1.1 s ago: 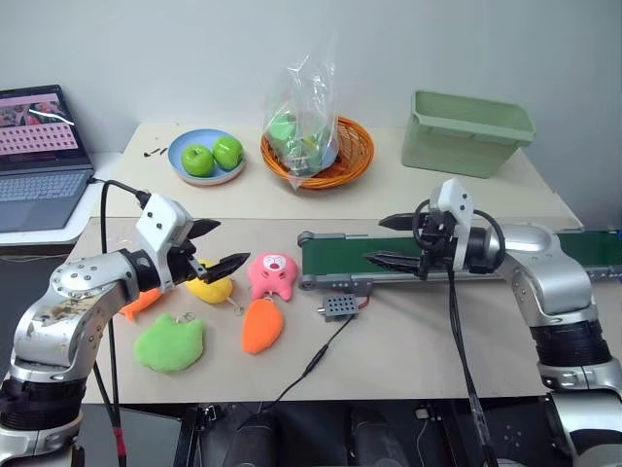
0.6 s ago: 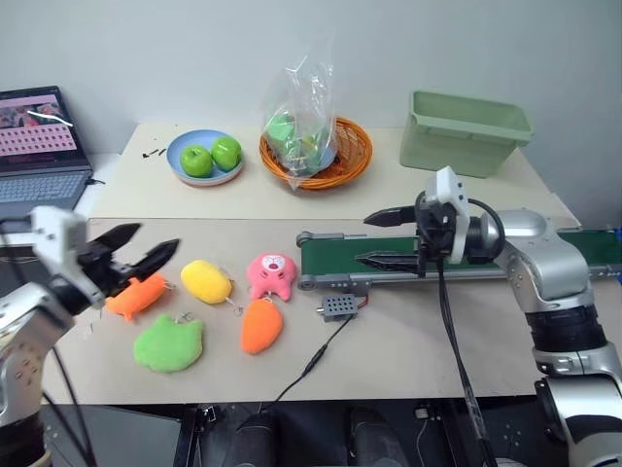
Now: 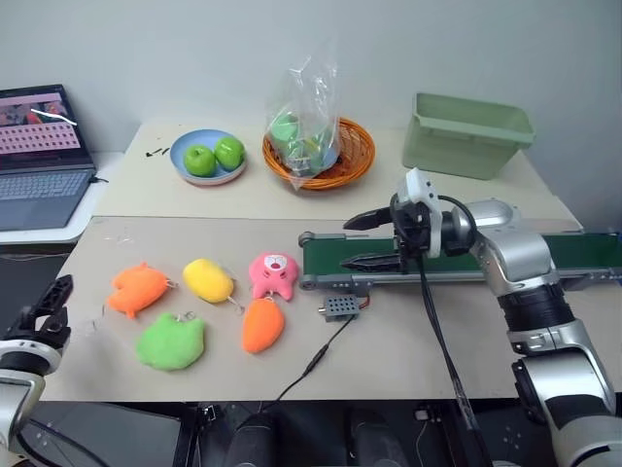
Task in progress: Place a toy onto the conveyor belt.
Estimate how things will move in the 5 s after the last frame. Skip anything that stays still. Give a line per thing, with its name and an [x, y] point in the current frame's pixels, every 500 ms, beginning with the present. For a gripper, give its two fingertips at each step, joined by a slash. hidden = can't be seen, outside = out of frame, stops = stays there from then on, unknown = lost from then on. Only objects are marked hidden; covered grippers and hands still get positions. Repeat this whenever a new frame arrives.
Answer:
orange fish plush toy: [138, 290] [138, 290] [142, 288] [140, 276] [139, 241] [181, 163] [294, 213] [338, 244] [355, 247] [377, 245] [425, 245]
left gripper: [71, 275]/[68, 309] [98, 285]/[106, 318] [119, 279]/[128, 314] [126, 272]/[131, 297] [129, 248]/[131, 258] [172, 166]/[171, 178] [289, 210]/[282, 218] [339, 243]/[332, 249] [317, 229]/[316, 250] [290, 205]/[295, 245] [263, 211]/[284, 247]
right gripper: [342, 227]/[339, 264] [347, 226]/[343, 263] [352, 224]/[348, 261] [354, 221]/[349, 259] [356, 217]/[350, 255] [356, 215]/[348, 253] [375, 215]/[365, 253] [391, 215]/[376, 252] [400, 214]/[384, 252] [406, 216]/[390, 254] [405, 212]/[392, 250]

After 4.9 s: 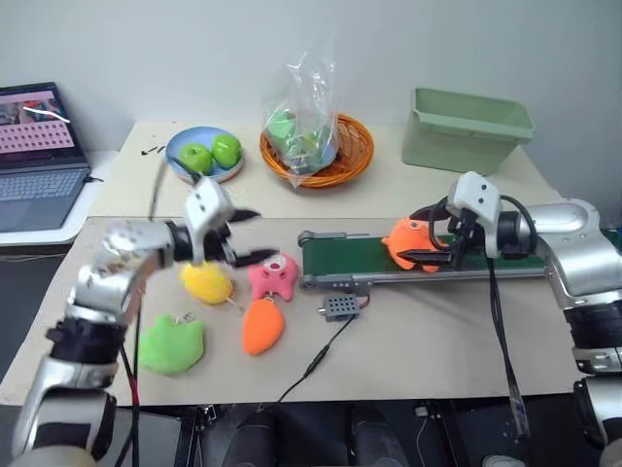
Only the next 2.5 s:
orange fish plush toy: [413, 244] [468, 244] [499, 243] hidden [612, 237] [618, 235]
left gripper: [261, 214]/[280, 251] [257, 202]/[284, 233] [243, 198]/[272, 224] [243, 204]/[271, 228] [241, 209]/[270, 234] [240, 215]/[268, 240]
right gripper: [409, 216]/[396, 255] [391, 204]/[381, 242] [382, 203]/[373, 243] [379, 201]/[370, 241] [378, 203]/[368, 243] [376, 203]/[365, 242]

